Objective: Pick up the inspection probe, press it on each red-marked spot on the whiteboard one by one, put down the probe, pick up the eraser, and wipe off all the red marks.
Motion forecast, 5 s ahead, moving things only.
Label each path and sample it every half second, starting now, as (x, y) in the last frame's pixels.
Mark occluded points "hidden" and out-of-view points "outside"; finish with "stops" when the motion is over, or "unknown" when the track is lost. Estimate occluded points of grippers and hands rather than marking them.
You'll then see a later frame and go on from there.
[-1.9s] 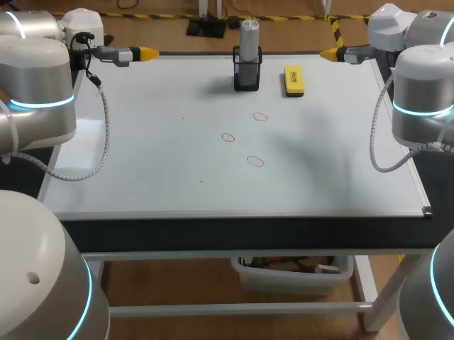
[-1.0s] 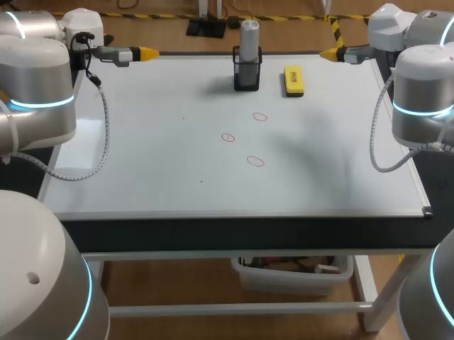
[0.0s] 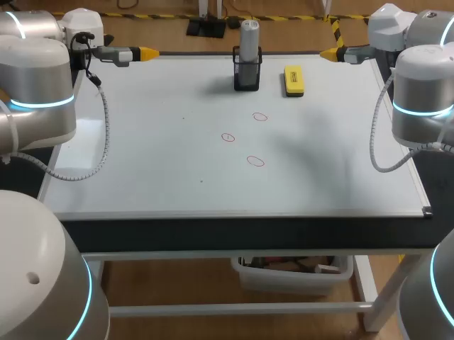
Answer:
robot's left gripper: (133, 44) (133, 44) (137, 45) (150, 41) (167, 36) (193, 33) (218, 34) (237, 35) (254, 39) (261, 39) (260, 38)

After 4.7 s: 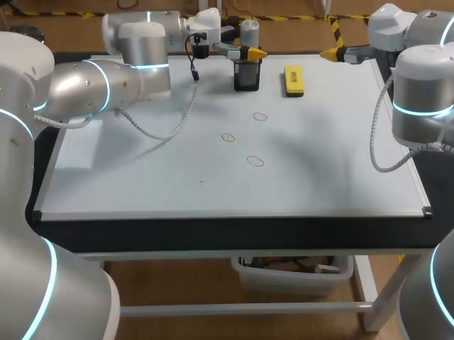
gray cylindrical inspection probe: (248, 53) (249, 52) (248, 49) (243, 36) (239, 24) (226, 14) (184, 19) (163, 28) (142, 38) (125, 45) (125, 46)
robot's left gripper: (260, 39) (260, 38) (258, 34) (257, 21) (256, 5) outside outside (148, 12) (133, 23) stops
robot's right gripper: (344, 38) (344, 38) (344, 38) (344, 38) (344, 38) (344, 38) (344, 38) (344, 38) (344, 38) (346, 37) (325, 30)

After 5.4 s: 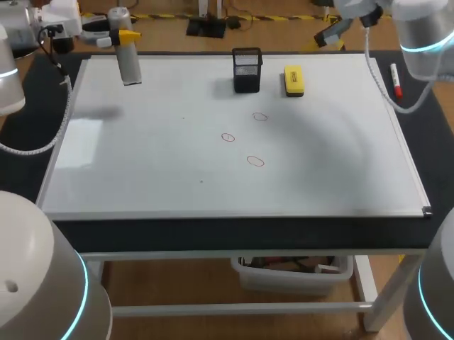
robot's right gripper: (306, 26) (298, 32) (299, 36) (297, 35) (308, 37) (304, 44) (302, 56) (301, 68) (299, 73) (297, 77) (297, 81)

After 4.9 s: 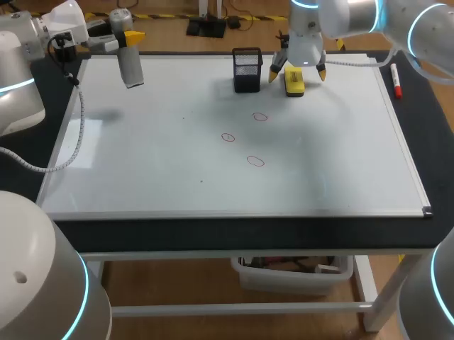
gray cylindrical inspection probe: (127, 48) (127, 48) (127, 48) (127, 48) (127, 48) (127, 48) (127, 48) (142, 57) (166, 72) (190, 86) (209, 97)
yellow whiteboard eraser: (294, 81) (298, 80) (307, 72) (329, 75) (348, 81) (358, 88) stops
robot's left gripper: (133, 27) (133, 27) (133, 27) (133, 27) (133, 27) (133, 27) (133, 27) (143, 31) (173, 51) (200, 68) (220, 80)
robot's right gripper: (298, 81) (298, 78) (308, 72) (332, 71) (351, 80) (361, 87) stops

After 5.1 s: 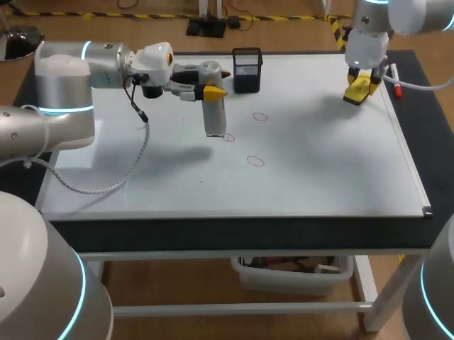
gray cylindrical inspection probe: (213, 99) (221, 105) (223, 105) (225, 105) (224, 106) (214, 100) (188, 86) (162, 72) (138, 69) (124, 70) (124, 71)
yellow whiteboard eraser: (360, 89) (360, 89) (360, 89) (360, 89) (360, 89) (360, 89) (360, 89) (360, 89) (360, 89) (356, 91) (330, 99)
robot's left gripper: (223, 81) (231, 87) (235, 88) (234, 89) (233, 89) (233, 89) (214, 70) (171, 52) (143, 49) (130, 50) (130, 50)
robot's right gripper: (363, 88) (363, 88) (363, 88) (363, 88) (363, 88) (363, 88) (363, 88) (363, 88) (363, 88) (363, 88) (332, 99)

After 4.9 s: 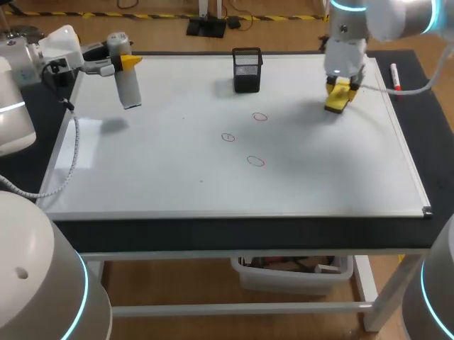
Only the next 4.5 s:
yellow whiteboard eraser: (339, 96) (296, 108) (255, 120) (231, 128) (218, 133) (217, 135) (222, 136) (234, 135) (243, 130) (226, 126)
robot's right gripper: (341, 95) (293, 106) (254, 120) (229, 127) (217, 131) (216, 135) (223, 134) (236, 133) (244, 129) (227, 123)

